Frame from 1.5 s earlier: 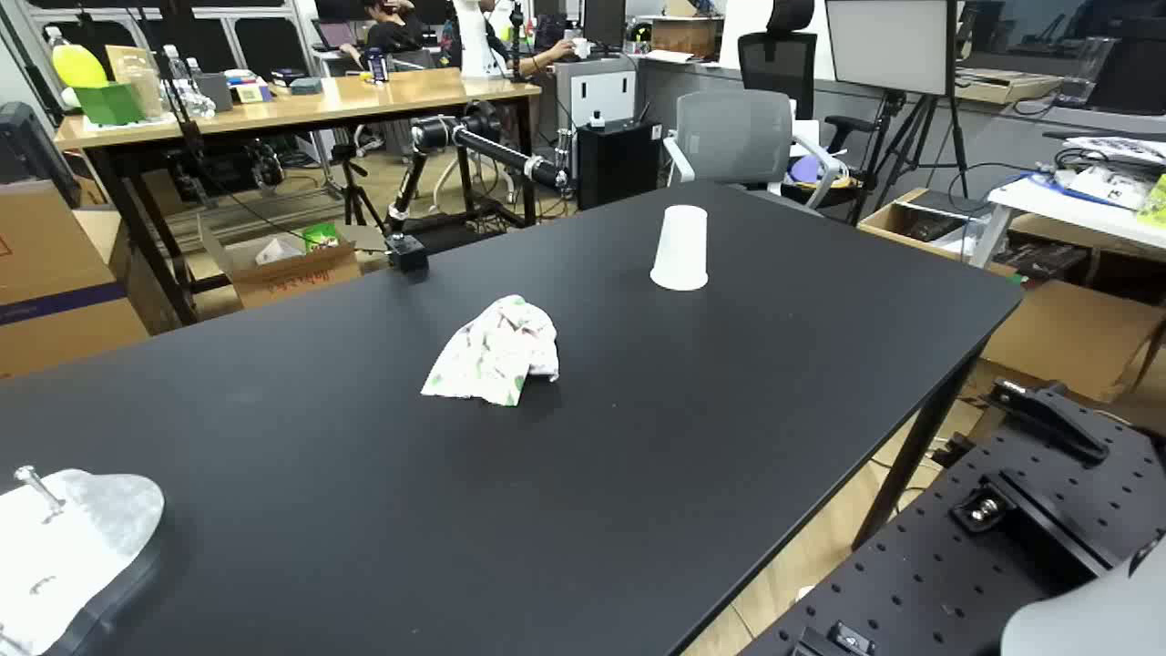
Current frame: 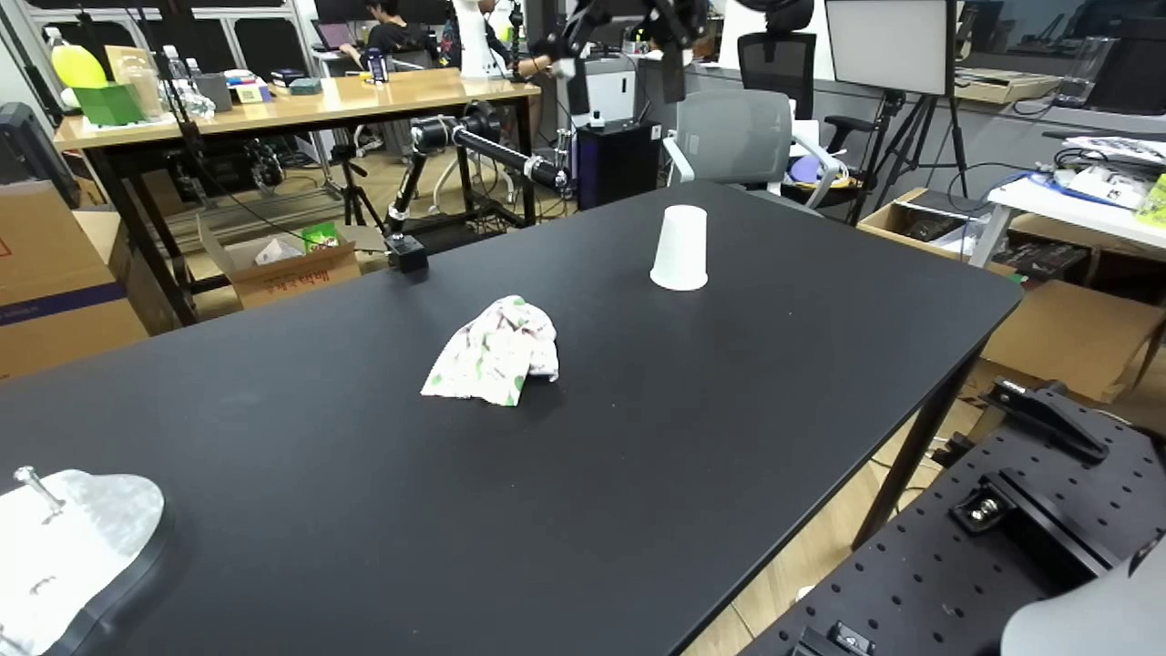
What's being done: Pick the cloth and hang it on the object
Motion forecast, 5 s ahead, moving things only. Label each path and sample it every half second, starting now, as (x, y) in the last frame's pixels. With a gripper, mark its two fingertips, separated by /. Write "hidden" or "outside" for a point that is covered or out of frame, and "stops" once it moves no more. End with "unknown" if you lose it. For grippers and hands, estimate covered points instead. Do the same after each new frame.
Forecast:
white patterned cloth: (496, 355) (496, 355) (496, 355) (496, 355) (496, 356) (496, 357) (496, 357) (496, 350) (472, 304) (474, 172) (501, 75)
gripper: (670, 103)/(586, 115) (556, 184)/(490, 224) (534, 236)/(468, 272) (540, 264)/(477, 302) (532, 287)/(469, 323) (522, 328)/(472, 350) (498, 338)/(481, 344) (495, 333)/(492, 333) (465, 271)/(463, 271) (461, 132)/(458, 132) (484, 31)/(482, 32)

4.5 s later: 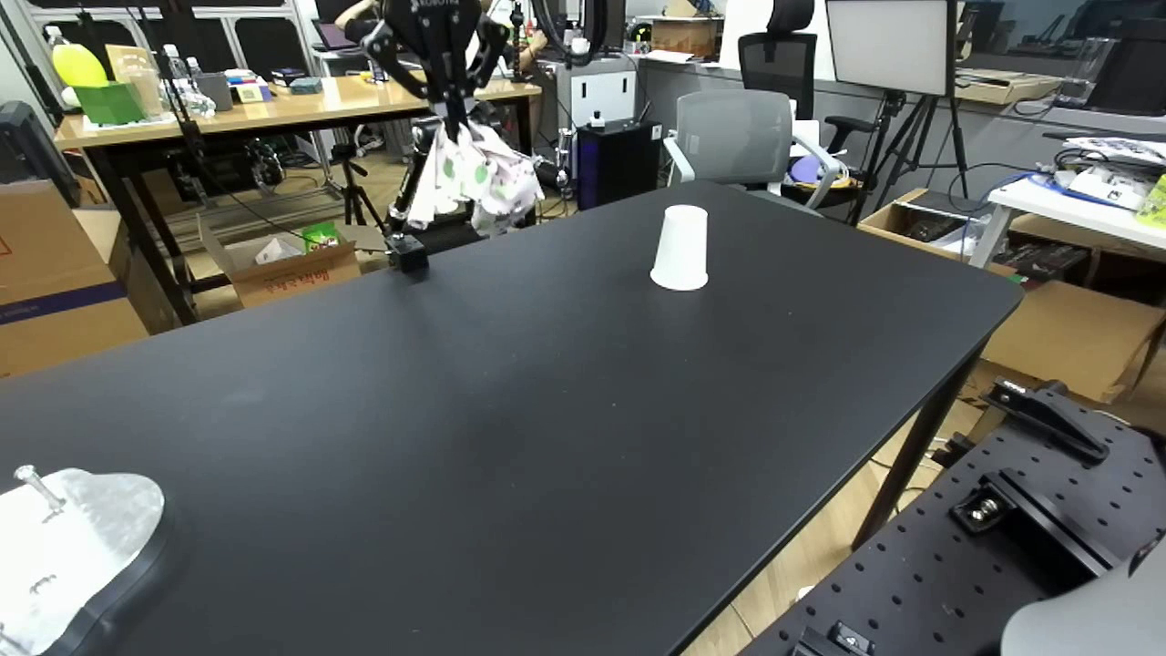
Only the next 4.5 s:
white patterned cloth: (472, 179) (499, 81) (536, 92) (551, 117) (562, 143) (578, 158) (578, 169) (575, 176) (568, 187) (563, 195)
gripper: (460, 141)/(458, 141) (482, 35)/(480, 36) (520, 45)/(518, 46) (534, 96)/(532, 97) (542, 116)/(540, 117) (562, 124)/(560, 125) (570, 136)/(567, 137) (563, 148)/(560, 148) (580, 134)/(543, 143) (590, 83)/(514, 97)

